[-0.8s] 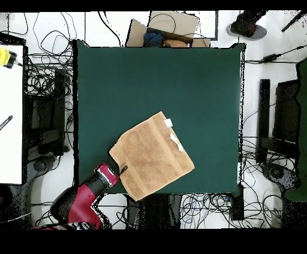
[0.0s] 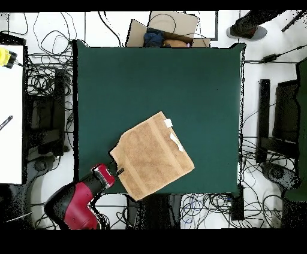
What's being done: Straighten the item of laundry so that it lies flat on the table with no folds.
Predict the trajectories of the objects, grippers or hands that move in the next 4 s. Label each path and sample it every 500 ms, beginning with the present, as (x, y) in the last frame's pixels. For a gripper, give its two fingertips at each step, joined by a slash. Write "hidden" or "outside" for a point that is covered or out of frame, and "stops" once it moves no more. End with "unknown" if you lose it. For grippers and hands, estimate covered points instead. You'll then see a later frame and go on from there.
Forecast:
gripper: (118, 159)/(123, 167) (117, 158)/(122, 165) (117, 156)/(121, 164) (112, 153)/(115, 163) (104, 162)/(108, 173) (105, 172)/(114, 178) (104, 170)/(115, 172) (124, 166)/(136, 166) (129, 168)/(140, 165)

